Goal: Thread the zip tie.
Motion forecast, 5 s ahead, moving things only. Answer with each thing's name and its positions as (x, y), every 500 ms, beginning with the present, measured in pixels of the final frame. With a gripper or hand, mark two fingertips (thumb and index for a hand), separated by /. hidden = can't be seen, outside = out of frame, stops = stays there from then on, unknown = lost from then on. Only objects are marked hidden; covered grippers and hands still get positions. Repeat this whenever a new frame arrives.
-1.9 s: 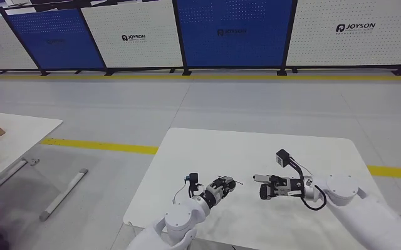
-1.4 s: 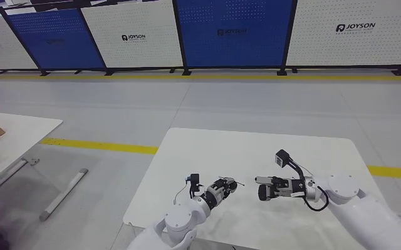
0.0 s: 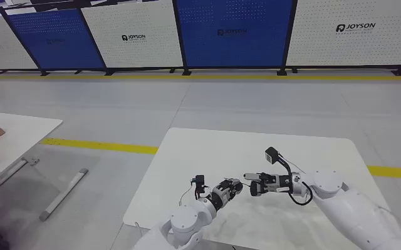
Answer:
robot's left gripper: (239, 179)/(239, 179) (239, 179)/(239, 179) (239, 179)/(239, 179) (239, 179)/(239, 179) (238, 178)/(238, 178) (238, 178)/(238, 178) (237, 178)/(237, 177) (239, 180)/(239, 179) (235, 194)/(237, 168) stops
robot's right gripper: (245, 175)/(249, 189) (248, 175)/(250, 189) (246, 182)/(246, 182) (243, 179)/(246, 188) (244, 183)/(244, 183) (243, 182)/(243, 186) (242, 182)/(244, 186) (243, 183)/(243, 184) (242, 185)/(242, 185) (244, 189)/(244, 189) (244, 189)/(244, 189)

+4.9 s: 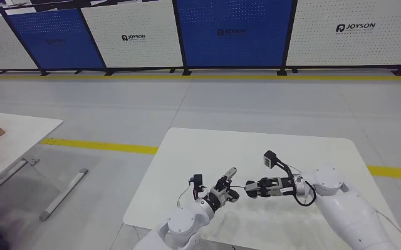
black zip tie: (236, 186) (236, 186) (235, 185) (235, 184) (235, 184) (236, 186) (236, 184) (234, 182) (232, 185) (231, 184) (228, 179)
robot's left gripper: (234, 192)/(235, 167) (235, 192)/(236, 170) (238, 180)/(238, 180) (238, 182)/(238, 179) (238, 181)/(238, 180) (238, 184)/(239, 178) (238, 181)/(238, 181) (236, 180)/(236, 180) (234, 182)/(234, 182) (234, 182)/(234, 182) (230, 171)/(230, 171)
robot's right gripper: (244, 189)/(244, 189) (244, 189)/(244, 189) (244, 189)/(244, 189) (244, 189)/(244, 189) (244, 189)/(244, 189) (244, 189)/(244, 189) (244, 189)/(244, 189) (246, 183)/(247, 191) (264, 178)/(258, 194) stops

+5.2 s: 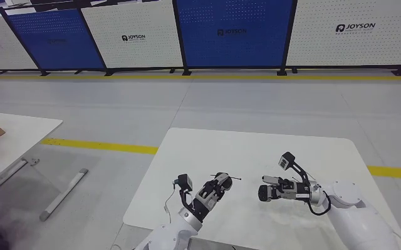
black zip tie: (226, 177) (226, 176) (221, 171) (219, 174) (218, 176) (217, 178) (216, 172) (218, 174) (216, 176) stops
robot's left gripper: (227, 172)/(227, 172) (227, 172)/(227, 172) (222, 166)/(222, 166) (223, 173)/(223, 173) (220, 174)/(220, 174) (219, 175)/(219, 175) (218, 168)/(218, 168) (220, 170)/(220, 170) (217, 169)/(217, 168) (214, 172)/(214, 172) (217, 176)/(217, 176)

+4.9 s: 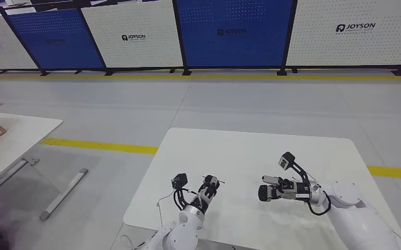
black zip tie: (214, 179) (219, 178) (223, 183) stops
robot's left gripper: (215, 176)/(216, 176) (222, 174)/(222, 174) (225, 179)/(225, 179) (229, 181)/(229, 181) stops
robot's right gripper: (264, 178)/(258, 194) (264, 178)/(258, 194) (264, 178)/(258, 194) (263, 178)/(258, 193) (274, 180)/(279, 193) (274, 180)/(279, 193) (282, 186)/(300, 194) (280, 187)/(298, 193) (288, 197)/(311, 191) (287, 189)/(312, 192) (287, 181)/(316, 190)

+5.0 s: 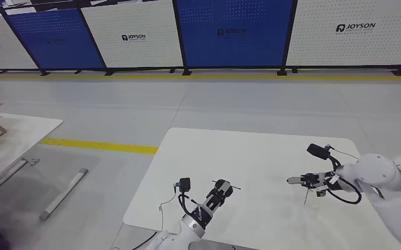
robot's right gripper: (287, 181)/(316, 190) (289, 178)/(319, 191) (289, 181)/(322, 192) (289, 181)/(322, 192) (298, 187)/(316, 193) (299, 187)/(316, 192) (298, 188)/(314, 192) (297, 190)/(313, 194) (300, 191)/(312, 194) (306, 193)/(307, 194) (307, 193)/(307, 193)

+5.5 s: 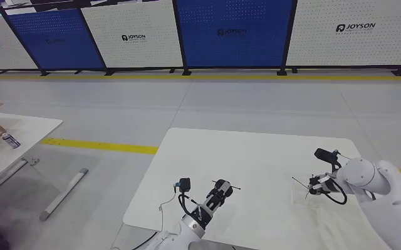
black zip tie: (226, 184) (226, 184) (226, 184) (231, 185) (237, 184) stops
black zip tie: (310, 187) (310, 183) (306, 180) (305, 179) (303, 178) (294, 183) (288, 187) (284, 187) (281, 186) (278, 188) (276, 189)
robot's left gripper: (229, 181)/(229, 181) (229, 181)/(229, 181) (229, 181)/(229, 181) (231, 181)/(231, 181) (241, 180)/(241, 180) stops
robot's right gripper: (308, 187)/(308, 187) (308, 187)/(308, 187) (302, 178)/(302, 178) (302, 179)/(302, 179) (302, 179)/(302, 179) (288, 183)/(288, 183) (286, 184)/(286, 184) (283, 180)/(283, 180) (278, 183)/(278, 183) (273, 186)/(273, 186) (266, 188)/(266, 188)

